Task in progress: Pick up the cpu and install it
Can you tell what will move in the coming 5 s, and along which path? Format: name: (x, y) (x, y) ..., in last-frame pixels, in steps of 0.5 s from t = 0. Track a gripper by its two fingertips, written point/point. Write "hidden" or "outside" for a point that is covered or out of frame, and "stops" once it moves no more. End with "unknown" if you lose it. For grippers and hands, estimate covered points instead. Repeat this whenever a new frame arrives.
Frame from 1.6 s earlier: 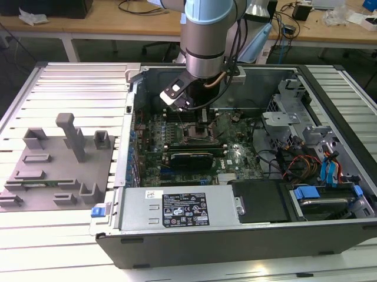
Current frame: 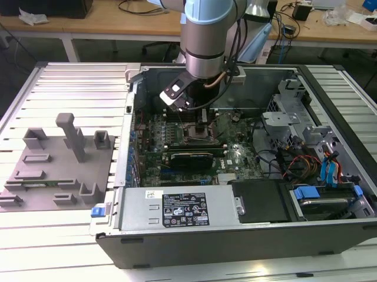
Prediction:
gripper: (200, 131)/(200, 131) (200, 129)/(200, 128) (200, 126)/(200, 126) (200, 126)/(200, 125) (200, 125)/(200, 125) (200, 124)/(200, 124) (201, 124)/(201, 123) (201, 123)/(201, 122) (201, 120)/(201, 119) (202, 117)/(202, 117) (202, 114)/(202, 114)

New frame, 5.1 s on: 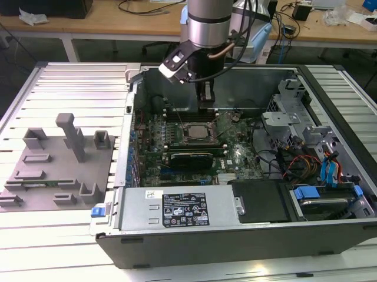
gripper: (202, 114)/(202, 114) (202, 113)/(202, 112) (204, 112)/(204, 112) (207, 112)/(207, 112) (214, 112)/(214, 112) (219, 112)/(219, 112) (224, 112)/(224, 112) (232, 112)/(232, 112) (238, 112)/(238, 112) stops

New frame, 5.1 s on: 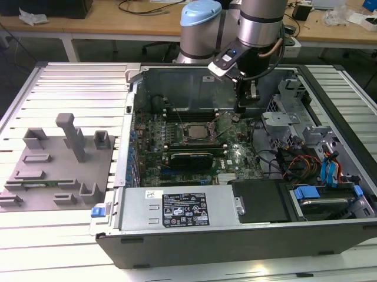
metal CPU socket load plate: (223, 123) (223, 123) (223, 123) (223, 123) (223, 123) (223, 123) (222, 123) (221, 123) (220, 123) (218, 122) (212, 125)
gripper: (239, 112)/(239, 112) (239, 112)/(239, 112) (240, 112)/(240, 112) (240, 114)/(240, 113) (239, 117)/(239, 116) (239, 120)/(239, 119) (238, 122)/(238, 122) (235, 121)/(235, 121) (232, 121)/(231, 121) (227, 121)/(227, 121) (222, 121)/(222, 121)

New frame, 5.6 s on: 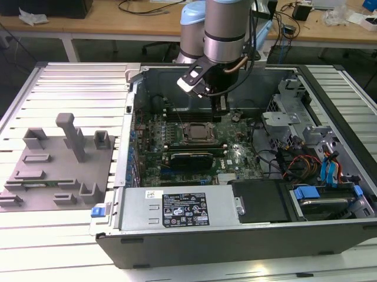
gripper: (216, 121)/(215, 121) (216, 121)/(215, 121) (216, 121)/(215, 121) (215, 121)/(215, 121) (215, 121)/(215, 121) (209, 122)/(209, 122) (205, 122)/(204, 122) stops

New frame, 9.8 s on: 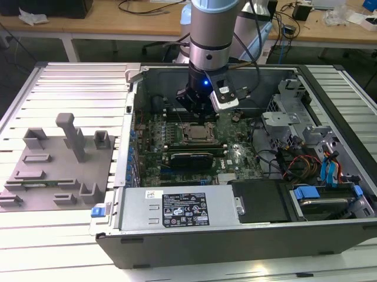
gripper: (201, 124)/(201, 124) (199, 124)/(199, 124) (196, 125)/(196, 125) (193, 126)/(193, 126) (189, 129)/(189, 129) (189, 131)/(189, 131) stops

